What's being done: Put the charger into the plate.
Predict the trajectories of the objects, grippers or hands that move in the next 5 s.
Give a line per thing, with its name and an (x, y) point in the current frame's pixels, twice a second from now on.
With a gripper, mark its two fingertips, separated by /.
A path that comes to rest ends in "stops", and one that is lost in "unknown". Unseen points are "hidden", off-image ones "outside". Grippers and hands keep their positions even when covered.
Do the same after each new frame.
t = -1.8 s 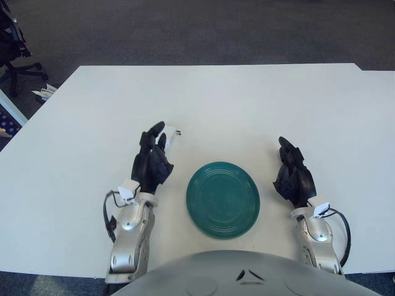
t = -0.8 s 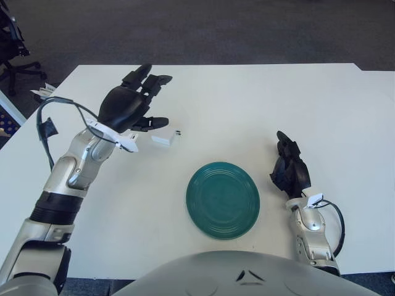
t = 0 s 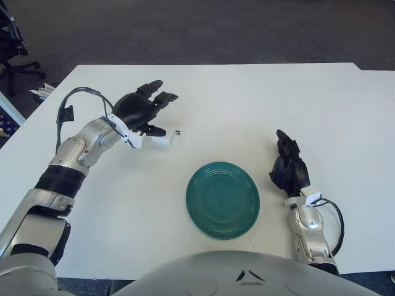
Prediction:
left gripper: (165, 133)/(177, 97) (164, 138)/(178, 103) (163, 143)/(179, 110) (163, 146)/(180, 114) (164, 148)/(178, 118) (165, 150)/(178, 122) (167, 152)/(178, 126) (169, 150)/(178, 125) (171, 148)/(179, 124) (172, 146)/(178, 124) (168, 144)/(176, 125)

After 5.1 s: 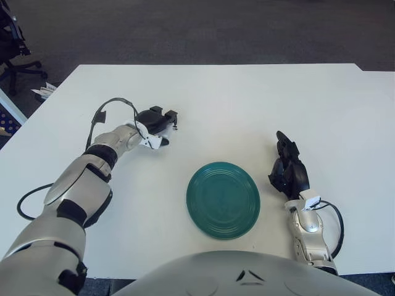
white charger: (164, 131) (163, 130) (162, 129) (162, 129) (163, 109) (167, 99) (180, 118) (199, 149) (217, 180) (219, 190) (217, 194)
left gripper: (168, 143)/(175, 125) (166, 144)/(175, 125) (164, 144)/(174, 125) (164, 143)/(174, 124) (164, 125)/(177, 104) (167, 116)/(183, 94) (178, 135)/(198, 115) (192, 164)/(218, 148) (206, 194)/(238, 181) (208, 201)/(238, 194) (207, 202)/(234, 201)

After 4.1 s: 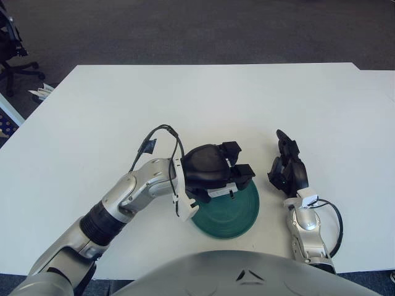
white charger: (221, 186) (219, 190) (217, 195) (214, 199) (213, 204) (219, 206) (228, 208) stops
left gripper: (209, 200)/(242, 187) (208, 201)/(238, 195) (207, 202)/(233, 203) (207, 205)/(229, 211) (206, 208)/(227, 216) (207, 211)/(238, 213) (223, 222)/(258, 202) (223, 208)/(259, 175) (203, 173)/(221, 135) (183, 148)/(182, 125) (176, 144)/(169, 131)

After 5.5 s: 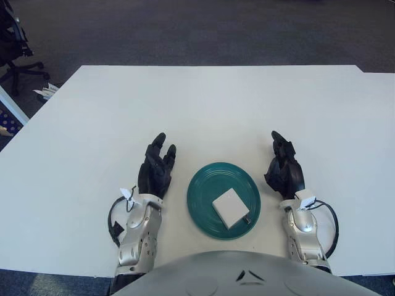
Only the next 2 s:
left gripper: (173, 145)/(164, 133) (173, 144)/(169, 133) (172, 145)/(169, 135) (172, 148)/(170, 138) (172, 149)/(170, 139)

